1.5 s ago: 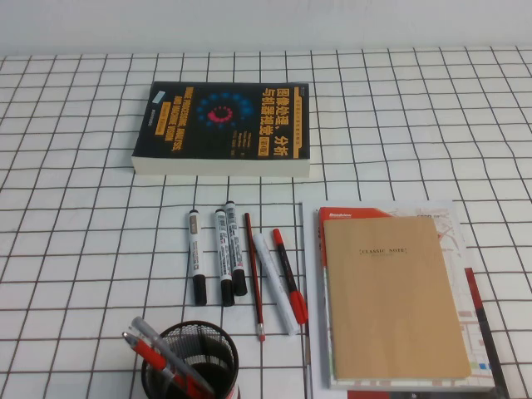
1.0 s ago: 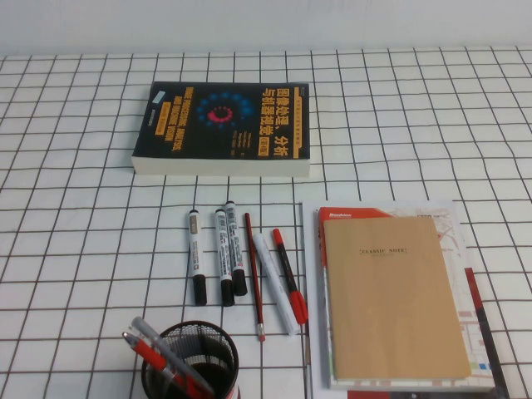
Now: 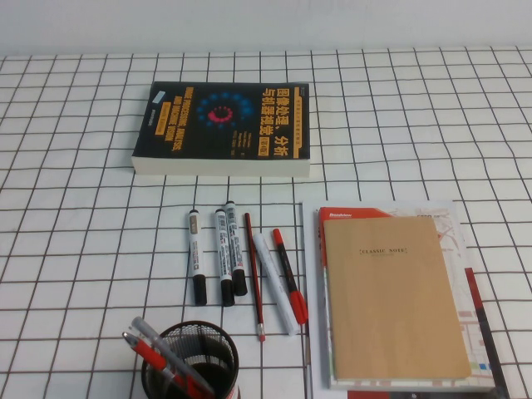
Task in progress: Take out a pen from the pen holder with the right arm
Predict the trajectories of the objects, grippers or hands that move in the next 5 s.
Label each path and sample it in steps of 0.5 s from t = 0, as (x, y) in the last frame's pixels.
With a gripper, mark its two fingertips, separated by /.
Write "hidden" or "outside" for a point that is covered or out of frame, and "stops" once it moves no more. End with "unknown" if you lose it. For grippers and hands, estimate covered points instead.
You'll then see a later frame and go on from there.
gray pen: (175, 357) (175, 357) (175, 357) (175, 357) (175, 357) (175, 357) (175, 357) (173, 359) (171, 363) (168, 367) hidden
red gel pen: (166, 367) (166, 367) (166, 367) (166, 367) (166, 367) (166, 367) (166, 367) (165, 369) (163, 375) (161, 381) (160, 382)
black robot gripper: outside outside outside outside (367, 305)/(391, 335) (205, 363)/(238, 397) (157, 351)/(188, 397) (145, 350)/(169, 395) (150, 357)/(167, 390) (156, 364)/(165, 385) (156, 367)/(162, 384)

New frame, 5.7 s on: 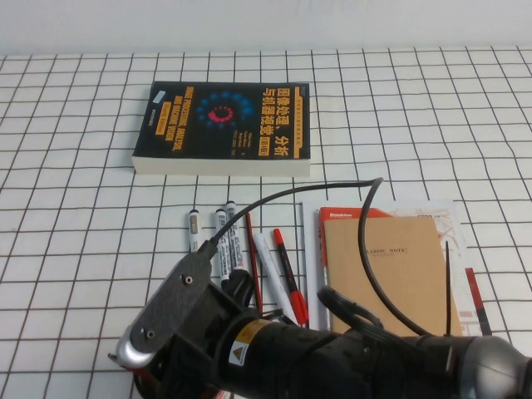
gray pen: hidden hidden hidden hidden hidden (214, 208) (216, 226) (207, 240) (212, 246) (209, 247) (203, 248)
black mesh pen holder: (183, 374) (180, 373) (177, 372) (177, 370) (179, 366) stops
red gel pen: (158, 381) (157, 373) (156, 366) (157, 363) (160, 363) stops
black robot gripper: (153, 369)/(159, 386) (152, 367)/(157, 387) (151, 366)/(155, 389) (159, 318)/(163, 352) (172, 241)/(177, 288) (186, 163)/(192, 224) (199, 163)/(205, 189) (193, 178)/(201, 198) (195, 187)/(207, 207) (243, 206)/(251, 227) (303, 227)/(304, 250)

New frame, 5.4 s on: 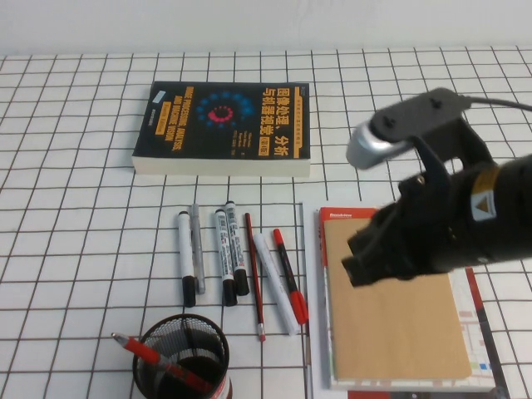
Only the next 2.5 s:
black robot gripper: (351, 244)/(347, 269) (394, 286)/(387, 315) outside outside outside outside

